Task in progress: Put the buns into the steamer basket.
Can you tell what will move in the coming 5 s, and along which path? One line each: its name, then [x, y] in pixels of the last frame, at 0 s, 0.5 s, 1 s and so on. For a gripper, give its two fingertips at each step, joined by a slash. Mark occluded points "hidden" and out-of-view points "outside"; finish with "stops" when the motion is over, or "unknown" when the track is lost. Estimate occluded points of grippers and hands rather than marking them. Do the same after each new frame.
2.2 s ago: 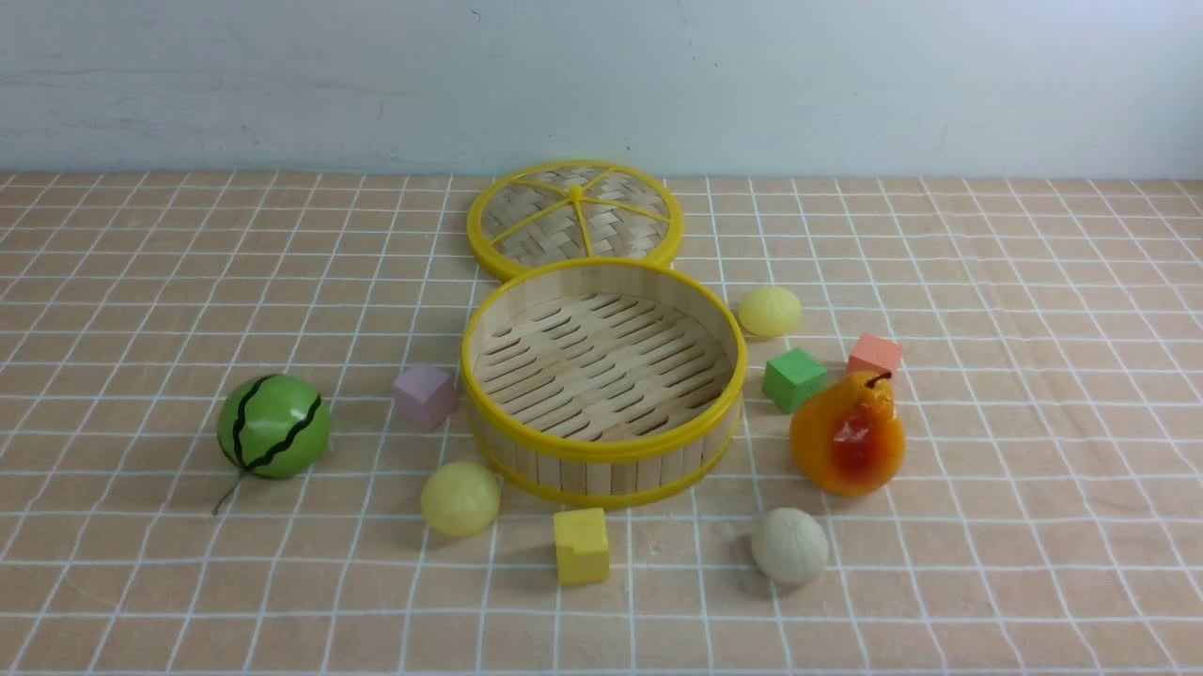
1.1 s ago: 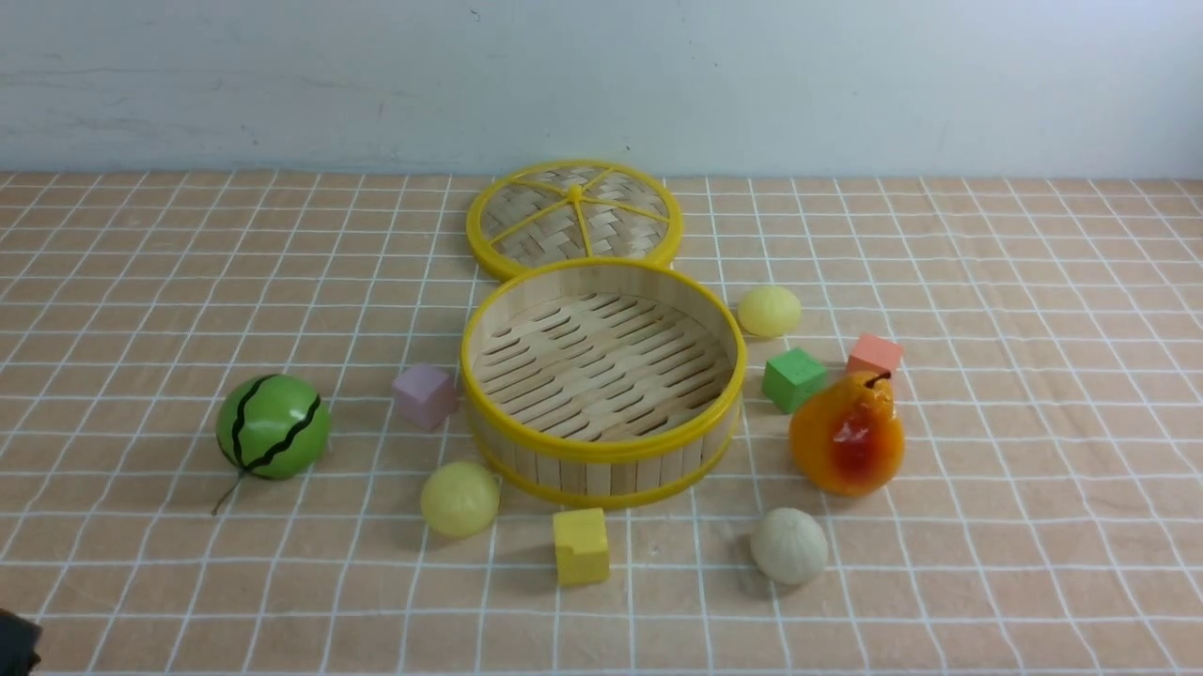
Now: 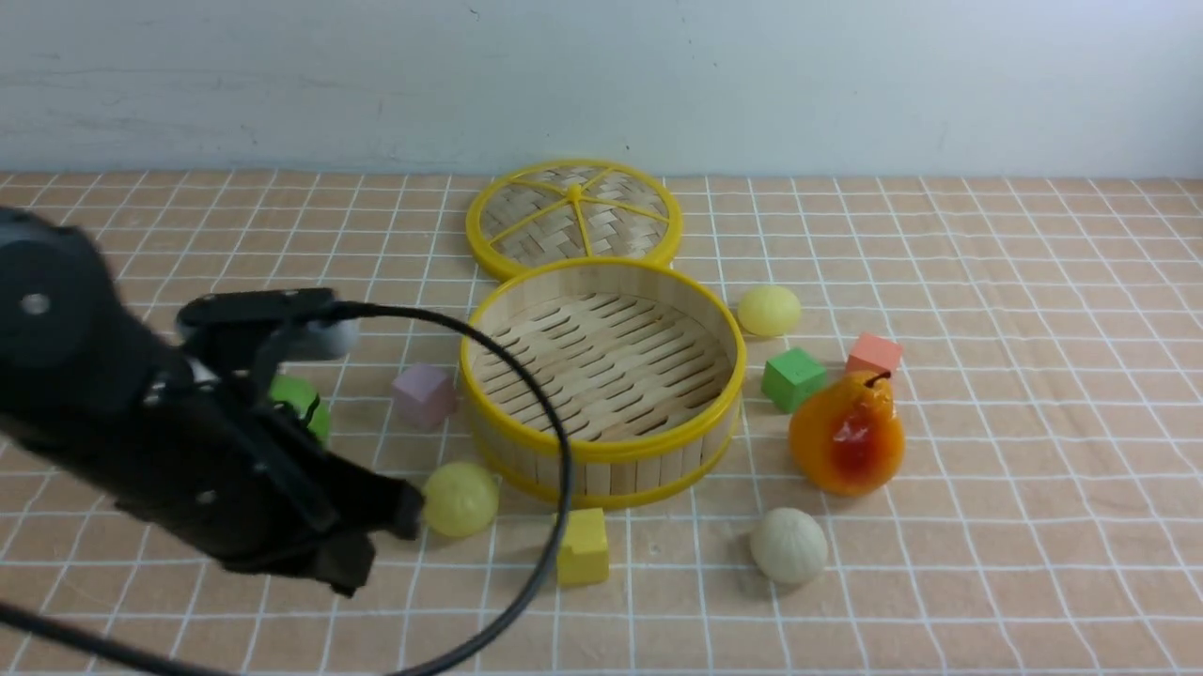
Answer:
yellow bun: [461, 499] [459, 500] [457, 501] [494, 447] [544, 377] [549, 391] stops
robot's left gripper: [357, 563]/[357, 563] [466, 472]/[490, 477] [466, 468]/[499, 479] [463, 436]/[463, 436] [549, 367]/[562, 373] [477, 258]/[523, 267] [233, 311]/[233, 311] [67, 672]/[67, 672] outside outside outside
robot's right gripper: outside outside outside outside outside outside outside outside outside [1191, 597]/outside [923, 542]/[926, 541]

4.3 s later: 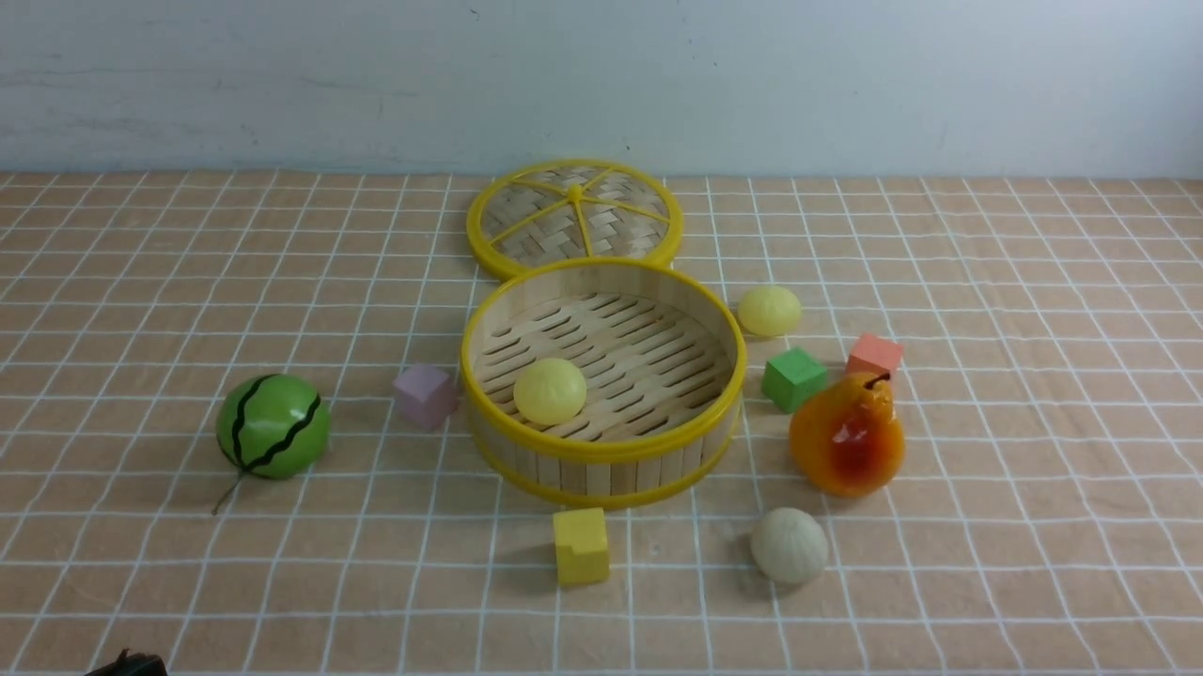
white bun: [789, 545] [789, 545] [789, 545] [789, 535] [786, 488] [688, 389] [662, 386] stops
yellow bun: [769, 310] [769, 310] [769, 310] [769, 310] [769, 310] [769, 310] [769, 310] [769, 310] [769, 310] [773, 308] [746, 201]
robot's right gripper: outside [1048, 540]/[1051, 540] [820, 534]/[836, 528] [758, 511]/[798, 497] [780, 490]/[783, 489] [669, 311]/[675, 310] [627, 334]/[684, 322] [778, 278]/[829, 273] [744, 274]/[789, 270] [763, 293]/[778, 292] [746, 182]/[748, 182]

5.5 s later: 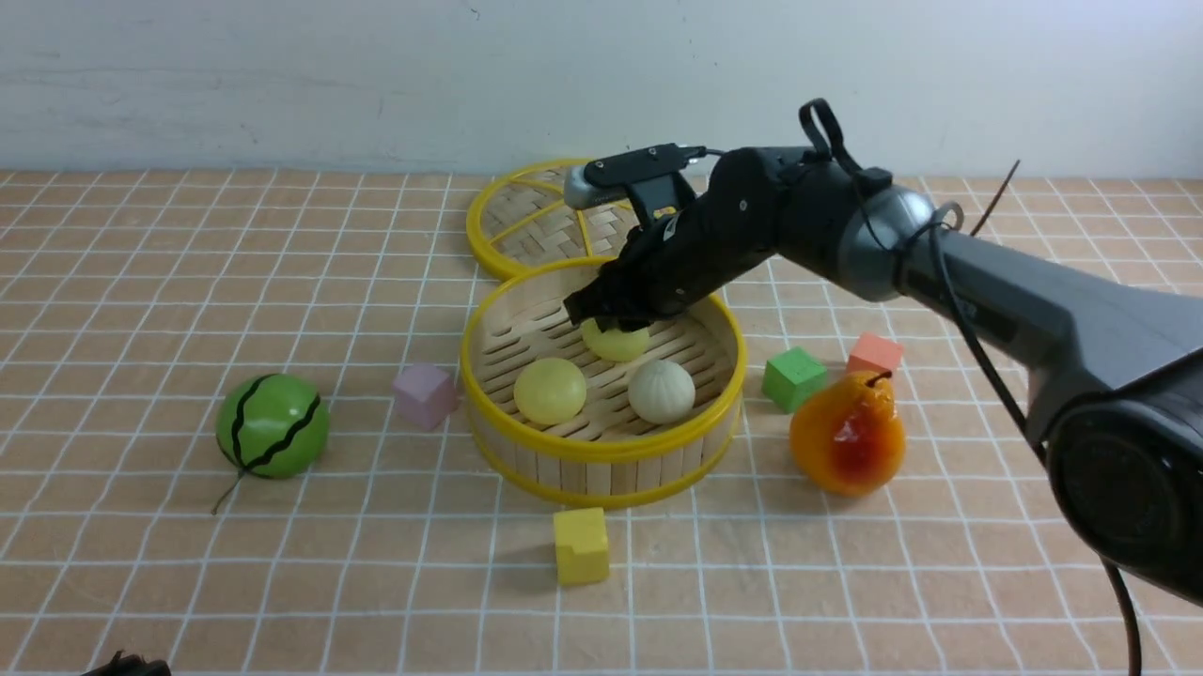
robot's right gripper: [603, 314]/[622, 306] [616, 238]/[694, 214] [817, 223]/[818, 223] [1061, 392]/[1062, 391] [1140, 362]/[1143, 361] outside outside outside stops

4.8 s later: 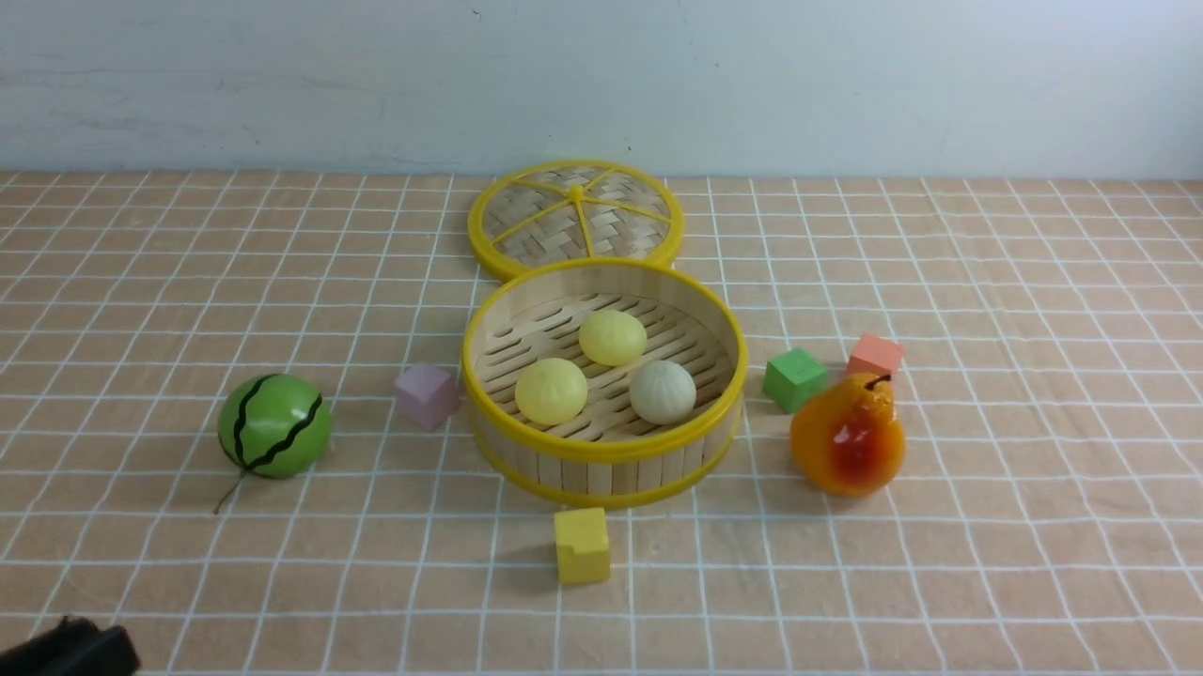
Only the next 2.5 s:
robot's left gripper: [94, 646]/[124, 655] outside outside stops

